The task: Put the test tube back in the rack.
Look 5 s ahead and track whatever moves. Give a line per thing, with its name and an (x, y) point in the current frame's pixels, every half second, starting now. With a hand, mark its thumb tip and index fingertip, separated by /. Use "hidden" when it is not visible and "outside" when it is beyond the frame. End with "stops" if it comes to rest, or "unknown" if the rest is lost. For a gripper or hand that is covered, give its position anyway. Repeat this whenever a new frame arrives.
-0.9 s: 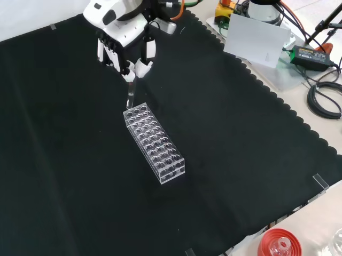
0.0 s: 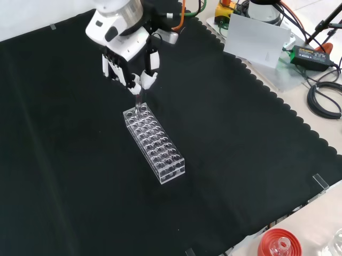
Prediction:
clear glass test tube: (139, 102) (143, 110) (144, 114) (144, 116) (143, 118) (143, 120) (143, 123) (143, 125) (142, 126) stops
white and black robot hand: (145, 87)/(137, 93) (148, 96)/(140, 102) (148, 101)/(141, 106) (147, 103)/(140, 109) (146, 105)/(139, 111) (146, 107)/(139, 114) (146, 111)/(139, 117) (147, 113)/(140, 119) (146, 114)/(139, 121) (145, 115)/(138, 122) (143, 116)/(137, 123)

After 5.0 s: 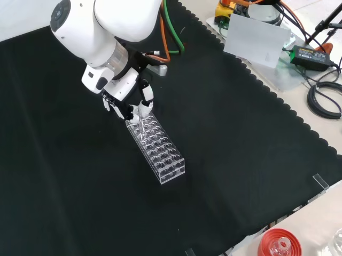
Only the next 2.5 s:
clear glass test tube: (141, 127) (142, 132) stops
white and black robot hand: (143, 116)/(137, 123) (144, 121)/(137, 127) (148, 123)/(142, 131) (149, 125)/(143, 132) (151, 126)/(135, 137) (153, 127)/(123, 144)

